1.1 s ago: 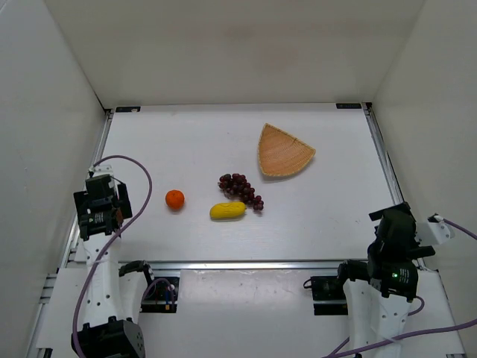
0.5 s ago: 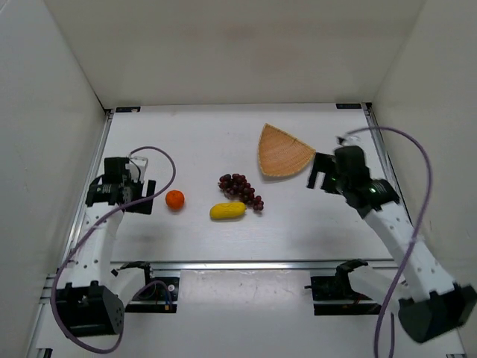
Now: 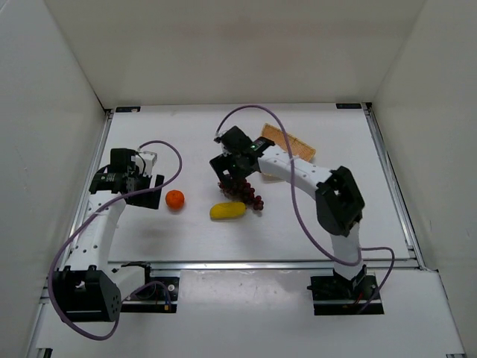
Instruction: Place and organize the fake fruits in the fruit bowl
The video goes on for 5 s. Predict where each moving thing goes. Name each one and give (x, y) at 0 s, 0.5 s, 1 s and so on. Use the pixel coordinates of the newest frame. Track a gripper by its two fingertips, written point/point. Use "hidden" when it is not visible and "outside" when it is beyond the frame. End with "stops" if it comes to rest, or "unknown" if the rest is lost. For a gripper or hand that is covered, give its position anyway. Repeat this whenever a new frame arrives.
dark red grape bunch: (241, 191) (241, 192) (247, 154) (281, 142) (285, 140) stops
round orange fruit: (174, 199) (174, 199) (174, 199) (174, 199) (175, 200) (182, 184) (216, 150) hidden hidden (277, 162) (277, 162)
oblong yellow fruit: (227, 210) (227, 210) (227, 214) (227, 211) (227, 211) (227, 211) (227, 211) (227, 211) (227, 211) (227, 212) (240, 190)
robot's left gripper: (132, 199)/(157, 204) (134, 202)/(159, 207) (140, 203)/(163, 209) (162, 188)/(183, 197) (166, 200)/(184, 209) (171, 190)/(186, 197) (250, 148)/(260, 160) (264, 153)/(276, 171) (168, 124)/(192, 135) (123, 163)/(150, 169) (123, 171)/(149, 175)
robot's right gripper: (225, 185)/(245, 173) (230, 186)/(240, 180) (252, 150)/(257, 150) (288, 135)/(294, 137) (279, 137)/(301, 144) (297, 137)/(321, 145) (320, 153)/(343, 165) (329, 157)/(354, 169) (245, 205)/(263, 188) (221, 220)/(228, 206) (232, 188)/(243, 183)

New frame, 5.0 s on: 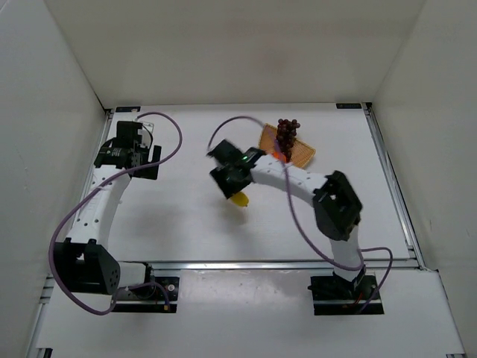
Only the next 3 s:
oblong yellow fruit: (234, 195) (305, 142) (302, 154) (297, 158) stops
robot's left gripper: (122, 170)/(149, 174) (123, 182)/(149, 184) (127, 186)/(153, 188) (127, 186)/(152, 188) (115, 190)/(142, 189) stops
robot's right gripper: (227, 195)/(237, 188) (303, 134)/(313, 141) (296, 148)/(309, 157) (314, 130)/(335, 146) (370, 194)/(387, 218) (372, 207)/(389, 231) (370, 213)/(387, 237)

